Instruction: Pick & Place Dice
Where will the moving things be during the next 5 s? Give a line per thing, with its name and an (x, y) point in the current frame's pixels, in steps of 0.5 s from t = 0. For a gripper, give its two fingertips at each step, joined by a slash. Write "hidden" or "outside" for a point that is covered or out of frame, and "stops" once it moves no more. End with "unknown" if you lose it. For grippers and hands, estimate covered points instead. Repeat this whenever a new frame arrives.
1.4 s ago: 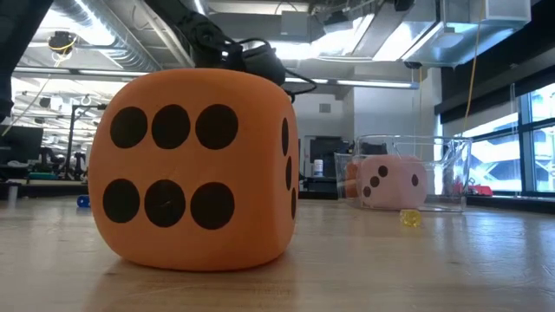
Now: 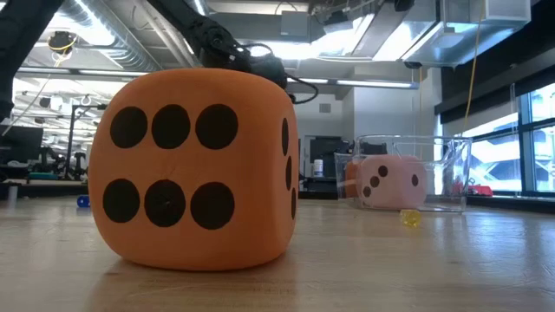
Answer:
robot's left gripper: (273, 177)/(268, 174) (272, 182)/(266, 179) (271, 197)/(265, 196) (272, 199)/(266, 197) (271, 205)/(267, 205) (270, 205)/(268, 205) (273, 201)/(272, 201) (294, 168)/(293, 167) (353, 112)/(353, 112) (366, 130)/(367, 131) (366, 138)/(370, 141)

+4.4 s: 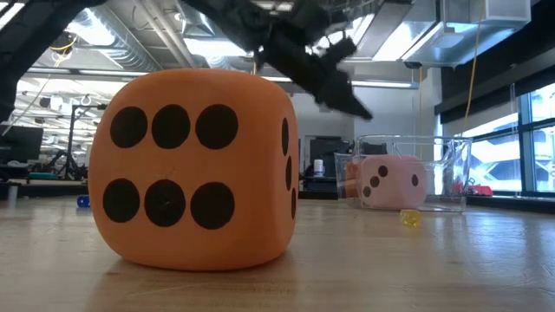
robot's left gripper: (366, 117)/(367, 118) (366, 138)/(370, 141) (350, 142)/(354, 144) (339, 104)/(339, 98) (312, 69)/(311, 59) (285, 102)/(285, 94) (208, 130)/(209, 128) (195, 160)/(195, 159) (185, 174)/(184, 173) (179, 186)/(176, 186) (178, 208)/(177, 210)

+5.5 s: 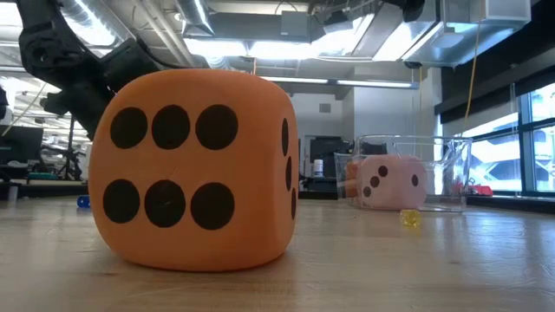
robot's left gripper: (176, 212)/(174, 214) (178, 209)/(177, 210) (205, 157)/(205, 157) (259, 75)/(260, 75) (324, 79)/(325, 79) (373, 110)/(374, 110) (367, 123)/(373, 124) (365, 124)/(370, 123) (341, 75)/(342, 70) (304, 40)/(304, 34) outside

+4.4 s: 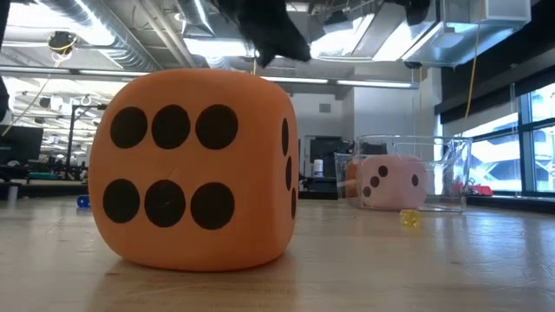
red foam die: hidden hidden hidden hidden hidden hidden hidden (519, 181) (508, 182) (500, 182) (500, 182)
robot's left gripper: (308, 57)/(308, 52) outside outside outside outside outside outside outside outside outside (385, 21)/outside

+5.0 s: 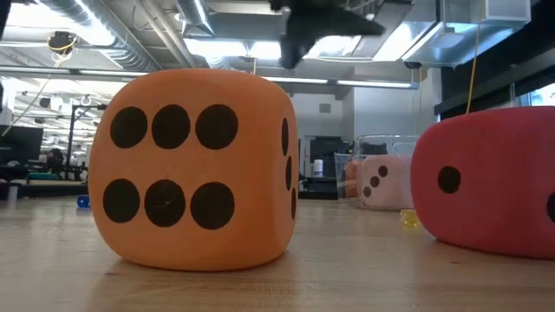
red foam die: (500, 182) (500, 182) (500, 182) (500, 182) (502, 182) (506, 182) (509, 182) (512, 163) (511, 100) (511, 141) (510, 182)
robot's left gripper: (385, 21)/outside (406, 94)/(417, 54) (413, 119)/(423, 79) (418, 121)/(430, 78) (457, 148)/(473, 105) (453, 177)/(480, 128) (465, 168)/(483, 134) (484, 122)/(485, 120) (476, 33)/(477, 32) (418, 9)/(418, 9) (395, 44)/(395, 44)

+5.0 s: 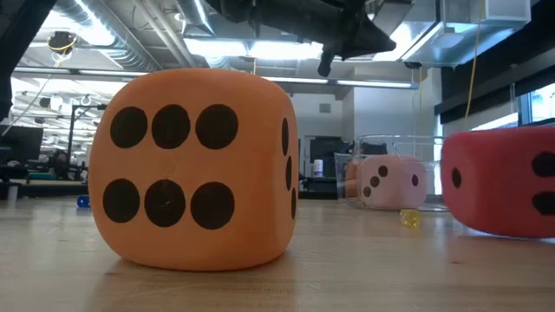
red foam die: (510, 182) (511, 182) (512, 183) (512, 183) (512, 183) (505, 183) (497, 184) (491, 163) (487, 129) (460, 95) (418, 60)
robot's left gripper: (395, 44)/(395, 44) (413, 26)/(415, 22) (383, 92)/(389, 75) (357, 137)/(355, 122) (356, 140)/(352, 127) (355, 140)/(352, 128) (354, 141)/(351, 129) (354, 141)/(351, 129) (350, 144)/(347, 132) (349, 146)/(346, 133) (334, 144)/(328, 132)
robot's right gripper: outside outside outside (546, 97)/(510, 99) outside/(520, 108) outside/(521, 146) (533, 190)/(499, 162) (501, 176)/(496, 169) (503, 123)/(501, 120) (434, 28)/(434, 28) (402, 25)/(402, 25)

